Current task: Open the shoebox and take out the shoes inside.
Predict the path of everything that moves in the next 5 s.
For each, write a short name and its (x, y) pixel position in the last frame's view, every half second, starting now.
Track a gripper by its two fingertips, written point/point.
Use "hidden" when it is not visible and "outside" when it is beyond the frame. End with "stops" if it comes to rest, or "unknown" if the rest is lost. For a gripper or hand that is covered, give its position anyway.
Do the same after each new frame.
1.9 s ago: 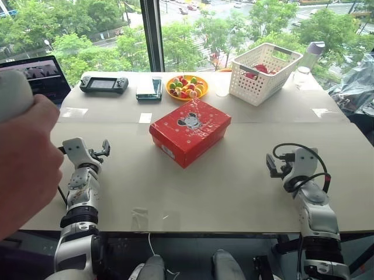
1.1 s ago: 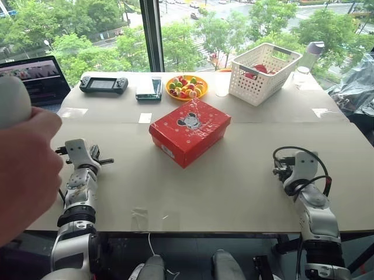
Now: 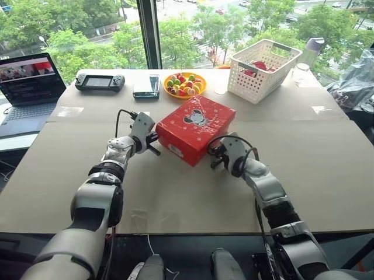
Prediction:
red shoebox: (195, 129) (199, 138) (194, 143) (186, 140) (192, 138) (200, 142) (194, 149) (190, 152) (189, 152) (188, 152) (186, 149)
left gripper: (163, 134)/(161, 132) (170, 150)/(169, 148) (163, 172)/(162, 170) (126, 161)/(125, 159) (161, 146)/(160, 144) (174, 157)/(172, 155) (168, 167)/(167, 165) (154, 171)/(154, 168) (144, 179)/(143, 177) (133, 197)/(132, 194) (137, 198)/(135, 196)
right gripper: (207, 150)/(209, 149) (218, 158)/(220, 157) (216, 164)/(217, 163) (211, 163)/(212, 161) (212, 158)/(214, 156) (222, 157)/(223, 155) (218, 165)/(219, 163) (223, 171)/(224, 169) (228, 169)/(229, 168) (219, 168)/(219, 165) (214, 150)/(214, 147)

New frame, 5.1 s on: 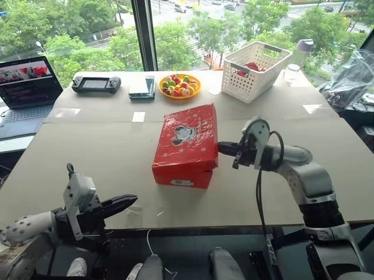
red shoebox: (186, 149) (177, 147) (175, 149) (170, 149) (169, 149) (168, 148) (169, 148) (170, 149) (172, 149) (187, 149) (203, 150)
white sneaker: hidden (197, 149) (199, 149) (196, 149) (195, 149) (193, 149) (194, 149) (196, 149) (196, 137) (202, 117) (252, 108)
white sneaker: hidden (176, 152) (179, 151) (175, 151) (174, 151) (173, 150) (173, 151) (174, 151) (174, 150) (188, 150) (208, 152)
left gripper: (137, 198)/(136, 196) (148, 195)/(147, 192) (125, 160)/(124, 158) (114, 131)/(113, 129) (122, 140)/(121, 138) (129, 149)/(129, 147) (132, 150)/(131, 148) (133, 150)/(132, 148) (133, 149)/(132, 147) (135, 147)/(133, 145) (136, 146)/(135, 144)
right gripper: (213, 147)/(214, 145) (143, 83)/(143, 81) (181, 112)/(181, 109) (194, 134)/(196, 129) (190, 143)/(194, 133) (186, 151)/(192, 137) (186, 148)/(192, 138) (188, 145)/(192, 138) (187, 126)/(190, 122) (196, 105)/(198, 101) (250, 101)/(252, 98)

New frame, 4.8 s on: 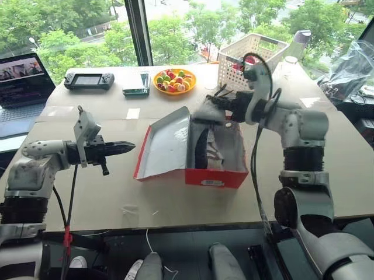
white sneaker: (213, 109) (310, 107) (306, 126) (302, 142) (311, 143) (310, 143) (299, 141) (304, 141) (305, 140) (306, 139) (308, 138)
white sneaker: (208, 152) (207, 152) (205, 151) (202, 151) (209, 152) (206, 152) (198, 150) (212, 117) (281, 129) (305, 150) (302, 159)
left gripper: (136, 146)/(134, 144) (137, 146)/(136, 144) (140, 146)/(139, 144) (146, 148)/(144, 145) (148, 150)/(147, 148) (150, 154)/(148, 152) (151, 153)/(150, 151) (151, 151)/(150, 149) (155, 148)/(154, 146) stops
right gripper: (210, 101)/(212, 97) (311, 102)/(313, 98) (299, 98)/(314, 89) (258, 90)/(287, 76) (206, 141)/(227, 132) (199, 160)/(215, 148) (193, 157)/(196, 153) (206, 123)/(207, 119) (281, 140)/(283, 136) (311, 156)/(313, 152) (311, 164)/(314, 154)

